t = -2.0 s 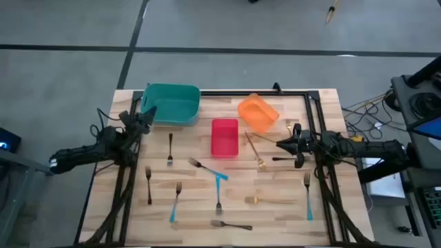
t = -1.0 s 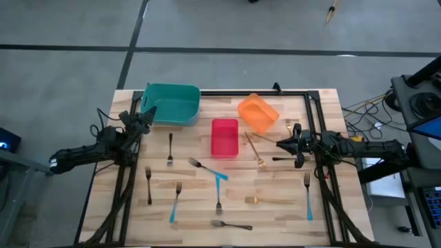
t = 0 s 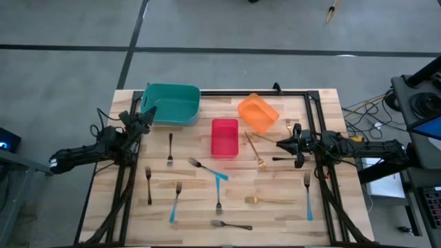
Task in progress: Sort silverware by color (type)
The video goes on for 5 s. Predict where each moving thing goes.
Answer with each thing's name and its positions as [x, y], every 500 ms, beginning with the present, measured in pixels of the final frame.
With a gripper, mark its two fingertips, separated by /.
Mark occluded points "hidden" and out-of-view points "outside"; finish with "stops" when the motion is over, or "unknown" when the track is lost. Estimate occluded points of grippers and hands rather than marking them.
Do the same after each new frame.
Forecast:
robot's left gripper: [157, 107]/[157, 107] [157, 107]/[157, 107] [157, 107]/[157, 107] [160, 110]/[160, 110] [175, 133]/[175, 133] [175, 134]/[175, 134] [177, 130]/[177, 130] [182, 129]/[182, 129] [185, 123]/[185, 123] [189, 125]/[189, 125] [188, 125]/[188, 125]
robot's right gripper: [274, 147]/[274, 146] [274, 147]/[274, 146] [274, 147]/[274, 146] [274, 142]/[274, 142] [270, 135]/[270, 134] [263, 135]/[264, 135] [265, 134]/[265, 133] [262, 139]/[262, 138] [261, 158]/[261, 158] [257, 165]/[257, 164] [266, 193]/[266, 192]

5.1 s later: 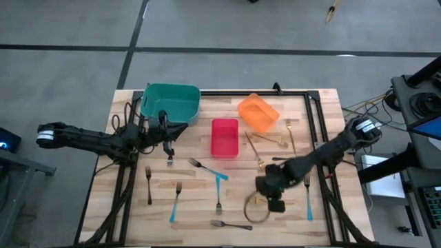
gold fork: [269, 200] [269, 200] [269, 200] [267, 193] [264, 181] [251, 173] [242, 171] [229, 170] [215, 169] [208, 166] [206, 158]
robot's left gripper: [188, 125]/[188, 125] [191, 127]/[191, 127] [193, 127]/[193, 127] [194, 127]/[194, 127] [194, 128]/[194, 128] [196, 145]/[196, 145] [199, 154]/[199, 154] [209, 159]/[208, 161] [214, 165]/[211, 171] [213, 169]/[213, 170] [216, 162]/[216, 162]
robot's right gripper: [268, 196]/[268, 195] [268, 201]/[268, 196] [261, 205]/[260, 197] [257, 198]/[257, 197] [250, 184]/[250, 183] [234, 174]/[234, 173] [228, 173]/[228, 173] [216, 171]/[216, 171] [205, 166]/[205, 165] [204, 161]/[204, 161] [205, 154]/[201, 149]

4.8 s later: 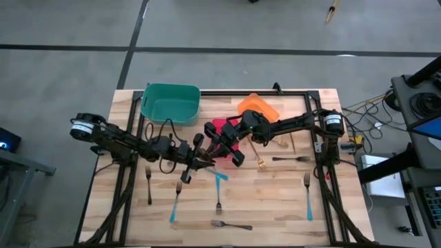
gold fork: [208, 164] [202, 150] [197, 138] [193, 132] [192, 131] [192, 130] [192, 130] [192, 130] [193, 131] [202, 134] [206, 135]
robot's left gripper: [215, 164]/[215, 165] [215, 155]/[215, 155] [201, 138]/[201, 138] [197, 132]/[197, 132] [196, 130]/[196, 131] [196, 131]/[197, 131] [197, 130]/[197, 131] [196, 130]/[197, 131] [198, 132]/[198, 132] [207, 135]/[207, 136] [213, 136]/[213, 136]
robot's right gripper: [204, 157]/[203, 155] [205, 148]/[200, 142] [201, 139]/[197, 133] [195, 135]/[194, 128] [203, 134]/[202, 127] [211, 137]/[212, 130] [209, 139]/[209, 131] [203, 135]/[204, 128] [201, 136]/[201, 128] [200, 135]/[200, 127] [201, 137]/[202, 131]

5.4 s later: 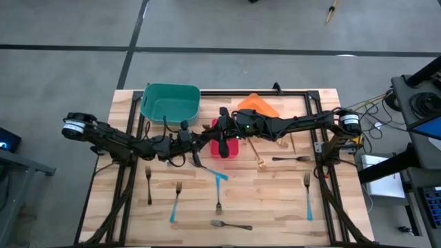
gold fork: [209, 136] [216, 132] [222, 128] [230, 140] [231, 144] [231, 144] [232, 144] [230, 141] [227, 137] stops
robot's left gripper: [212, 136]/[213, 137] [210, 135]/[212, 140] [198, 131]/[200, 139] [191, 149]/[191, 155] [189, 147]/[188, 151] [189, 139]/[190, 143] [189, 135]/[189, 139] [187, 130]/[188, 133] stops
robot's right gripper: [201, 134]/[201, 134] [204, 131]/[204, 130] [217, 126]/[217, 125] [224, 139]/[224, 139] [225, 144]/[225, 144] [227, 143]/[227, 143] [227, 143]/[227, 143] [225, 140]/[225, 140] [222, 137]/[222, 137] stops

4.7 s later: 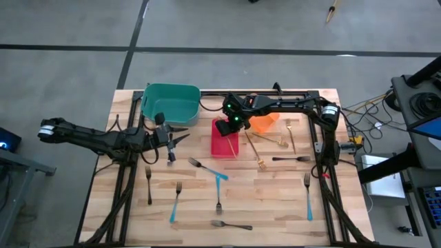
robot's left gripper: [188, 130]/[190, 133] [188, 130]/[190, 133] [188, 130]/[190, 133] [188, 129]/[189, 133] [188, 128]/[189, 132] [188, 127]/[189, 131] [188, 127]/[189, 131] [189, 128]/[191, 132] [190, 135]/[191, 138] [185, 150]/[186, 152] [179, 165]/[180, 166]
robot's right gripper: [222, 135]/[223, 135] [222, 135]/[223, 135] [222, 135]/[223, 135] [224, 136]/[224, 136] [221, 136]/[222, 136] [220, 136]/[223, 135] [219, 134]/[223, 133] [219, 130]/[222, 127] [209, 144]/[209, 139] [210, 152]/[209, 148] [216, 147]/[215, 144]

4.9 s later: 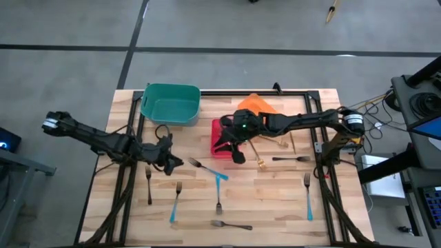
blue-handled fork: [176, 202] [176, 202] [176, 202] [176, 202] [176, 202] [175, 202] [173, 203] [177, 190] [181, 155] [175, 109] [170, 98]
robot's left gripper: [182, 162]/[183, 164] [174, 178]/[176, 178] [175, 199]/[177, 200] [175, 204]/[178, 205] [173, 201]/[179, 204] [173, 196]/[179, 199] [174, 197]/[175, 198] [178, 197]/[178, 197] [186, 143]/[186, 143] [173, 103]/[173, 103] [170, 92]/[170, 92]
robot's right gripper: [215, 150]/[214, 147] [220, 141]/[219, 138] [223, 142]/[222, 139] [223, 136]/[222, 133] [225, 137]/[224, 134] [225, 137]/[224, 134] [228, 139]/[227, 136] [230, 140]/[229, 137] [234, 143]/[233, 140] [232, 142]/[231, 139] [230, 140]/[229, 137]

